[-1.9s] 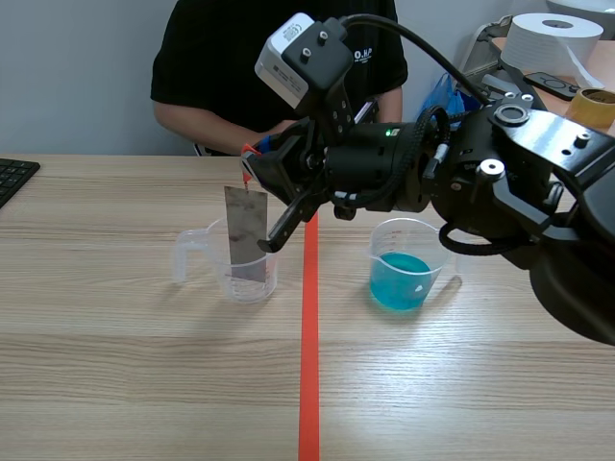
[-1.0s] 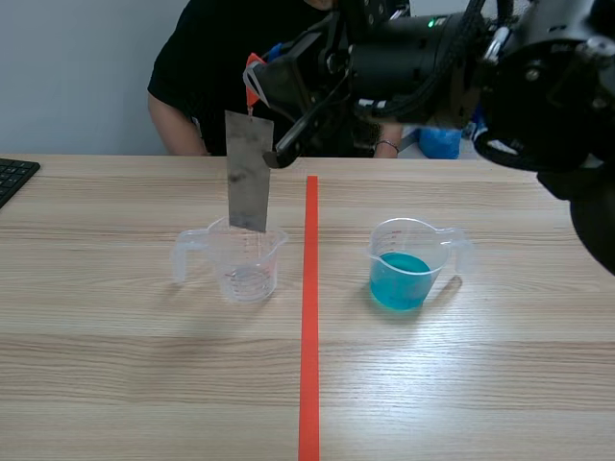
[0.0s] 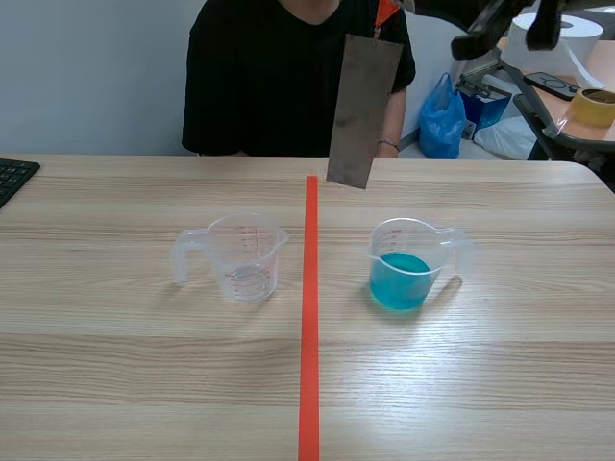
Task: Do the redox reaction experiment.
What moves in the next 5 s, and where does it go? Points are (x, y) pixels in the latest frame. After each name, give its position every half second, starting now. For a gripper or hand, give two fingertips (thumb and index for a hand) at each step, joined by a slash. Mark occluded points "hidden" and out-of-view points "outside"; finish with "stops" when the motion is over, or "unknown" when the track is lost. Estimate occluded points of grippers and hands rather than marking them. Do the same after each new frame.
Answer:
grey metal strip: (362, 111) (414, 143) (435, 153) (436, 154) stops
red alligator clip: (387, 7) (444, 36) (470, 48) (474, 50) stops
robot's left gripper: outside outside outside outside (91, 246)/(91, 246) (214, 197)/(214, 197) (297, 199)/(297, 199) (326, 213)/(326, 213) (347, 194)/(347, 194) (376, 200)/(376, 200) (375, 200)/(375, 200)
robot's right gripper: outside (467, 25)/(468, 23) (489, 40)/(491, 38) stops

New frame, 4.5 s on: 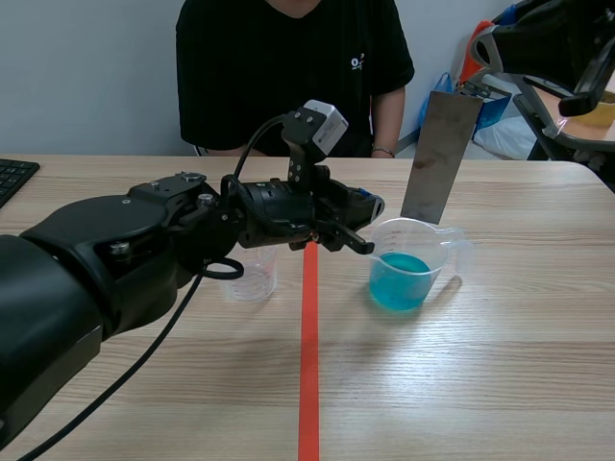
grey metal strip: (438, 158) (438, 158) (438, 158) (440, 159) (450, 164) (456, 171) (453, 182) (451, 187) (453, 174) (453, 155) (448, 157)
red alligator clip: (475, 52) (475, 52) (475, 52) (476, 54) (483, 66) (488, 78) (487, 94) (485, 101) (491, 82) (499, 55) (493, 55)
robot's left gripper: (376, 200)/(376, 200) (375, 200)/(375, 200) (374, 200)/(374, 200) (263, 191)/(263, 191) (69, 231)/(69, 231) outside outside outside outside stops
robot's right gripper: (490, 42)/(491, 41) (490, 42)/(491, 41) (490, 42)/(491, 41) (490, 43)/(491, 41) (495, 55)/(496, 53) (503, 67)/(505, 65) (502, 87)/(504, 85) (497, 94)/(498, 92) (495, 92)/(496, 90) (524, 15)/(526, 14) (526, 7)/(527, 6)

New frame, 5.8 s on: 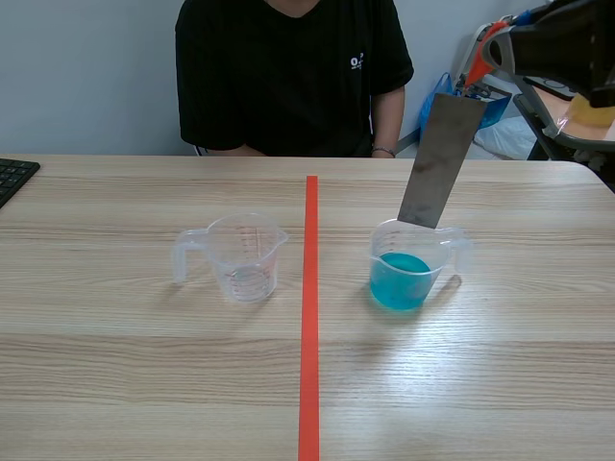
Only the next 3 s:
grey metal strip: (439, 160) (431, 191) (423, 221) (418, 239) stops
red alligator clip: (483, 56) (469, 100) (455, 144) (445, 170) stops
human hand: outside outside outside outside outside (233, 133)/(222, 145) (25, 179)/(0, 179)
robot's right gripper: (499, 48)/(500, 46) (478, 82)/(479, 80) (467, 144)/(468, 143) (453, 165)/(454, 164) stops

